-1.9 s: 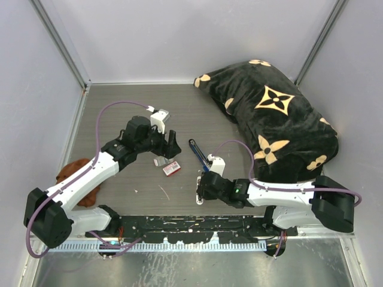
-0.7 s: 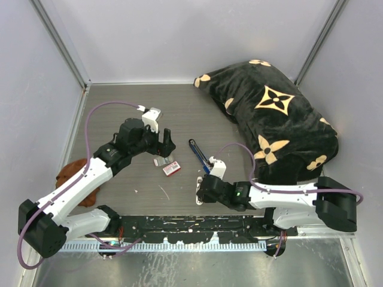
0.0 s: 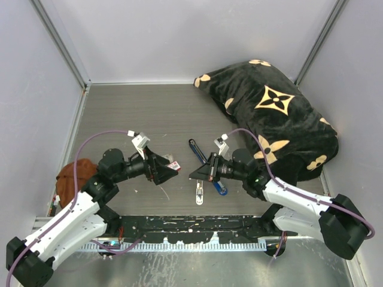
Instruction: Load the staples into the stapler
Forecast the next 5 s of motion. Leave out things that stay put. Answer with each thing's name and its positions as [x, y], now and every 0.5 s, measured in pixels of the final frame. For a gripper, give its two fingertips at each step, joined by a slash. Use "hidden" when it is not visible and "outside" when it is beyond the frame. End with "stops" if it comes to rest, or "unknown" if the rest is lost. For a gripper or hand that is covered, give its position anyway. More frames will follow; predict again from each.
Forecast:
silver staple strip: [190, 179] [186, 179] [187, 179] [188, 179] [188, 180] [187, 181] [185, 176] [182, 173] stops
robot's left gripper: [169, 161]/[178, 171] [182, 170]/[181, 182] [190, 180]/[186, 193] [190, 180]/[187, 188] [189, 181]/[188, 184] [189, 183]/[188, 184] [189, 181]/[189, 181] [184, 175]/[184, 175] stops
robot's right gripper: [190, 176]/[190, 176] [185, 175]/[185, 175] [186, 174]/[186, 174] [187, 175]/[187, 175] [188, 175]/[187, 175] [189, 176]/[187, 176] [191, 167]/[191, 165] [182, 173]/[186, 170] [183, 168]/[185, 167] stops

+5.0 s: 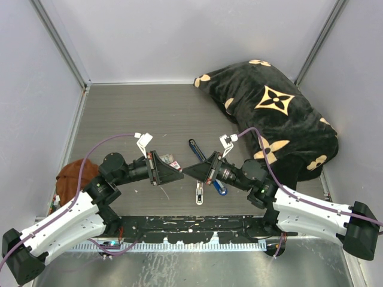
small white stapler: [199, 190] [199, 190] [199, 190] [199, 190] [199, 190] [192, 191] [187, 187] stops
silver staple strip: [181, 170] [195, 161] [204, 167] [211, 172] [211, 172] [207, 179] [200, 187] [193, 189] [188, 186] stops
robot's left gripper: [183, 174]/[184, 175] [177, 173]/[184, 179] [191, 183]/[197, 192] [197, 180]/[203, 190] [201, 183]/[204, 188] [193, 183]/[195, 186] [184, 178]/[187, 179] stops
robot's right gripper: [183, 169]/[183, 169] [197, 159]/[197, 159] [209, 166]/[209, 166] [212, 171]/[213, 171] [212, 171]/[212, 171] [210, 175]/[211, 175] [200, 188]/[201, 189] [195, 189]/[196, 189] [189, 185]/[190, 185] stops

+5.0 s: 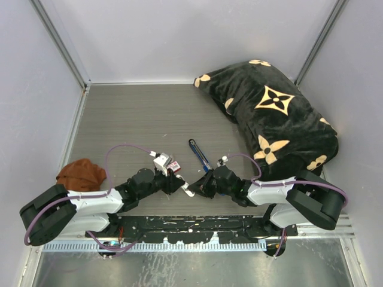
robot's left gripper: [181, 179]/[184, 180] [182, 179]/[184, 181] [181, 179]/[184, 181] [181, 179]/[184, 181] [181, 179]/[184, 181] [181, 179]/[184, 181] [181, 179]/[183, 181] [179, 179]/[182, 180] [179, 180]/[182, 181] [170, 183]/[181, 185] [164, 182]/[176, 182]
robot's right gripper: [189, 187]/[190, 188] [187, 185]/[187, 186] [187, 185]/[187, 186] [188, 186]/[188, 187] [189, 188]/[190, 189] [189, 189]/[190, 190] [189, 189]/[190, 190] [191, 187]/[193, 191] [185, 183]/[190, 185] [189, 186]/[198, 187] [195, 187]/[205, 188]

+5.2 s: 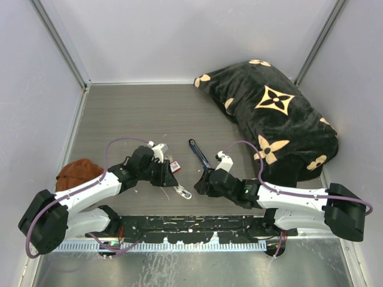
robot's left gripper: [173, 183]/[178, 183] [173, 189]/[176, 189] [170, 190]/[173, 190] [171, 190]/[173, 190] [172, 190]/[174, 190] [173, 190]/[175, 190] [173, 190]/[175, 190] [176, 192]/[178, 191] stops
robot's right gripper: [195, 186]/[205, 187] [194, 188]/[204, 189] [185, 195]/[193, 195] [186, 194]/[193, 194] [187, 194]/[192, 194] [186, 194]/[191, 194] [185, 194]/[189, 194] [185, 191]/[191, 191] [192, 192]/[197, 193] stops

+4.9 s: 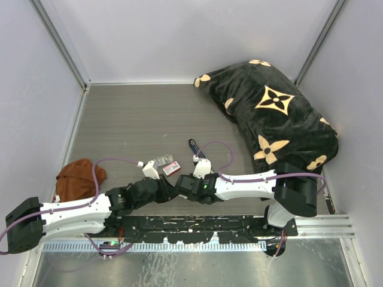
robot's left gripper: [177, 192]/[179, 192] [178, 192]/[180, 192] [178, 193]/[180, 192] [178, 193]/[180, 192] [178, 193]/[181, 192] [178, 193]/[181, 193] [178, 194]/[182, 193] [171, 199]/[183, 198] [164, 178]/[180, 176] [166, 173]/[180, 175] [168, 181]/[180, 184]
robot's right gripper: [192, 194]/[196, 194] [193, 193]/[196, 193] [193, 191]/[196, 191] [196, 193]/[199, 193] [196, 192]/[199, 192] [197, 192]/[198, 192] [195, 193]/[197, 193] [192, 192]/[197, 192] [190, 180]/[211, 179] [194, 187]/[208, 186] [191, 192]/[199, 192]

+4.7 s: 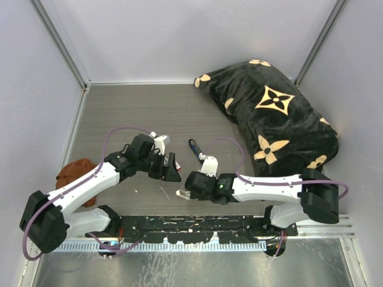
robot's left gripper: [168, 177]/[181, 179] [169, 183]/[180, 186] [172, 188]/[181, 191] [172, 191]/[181, 194] stops

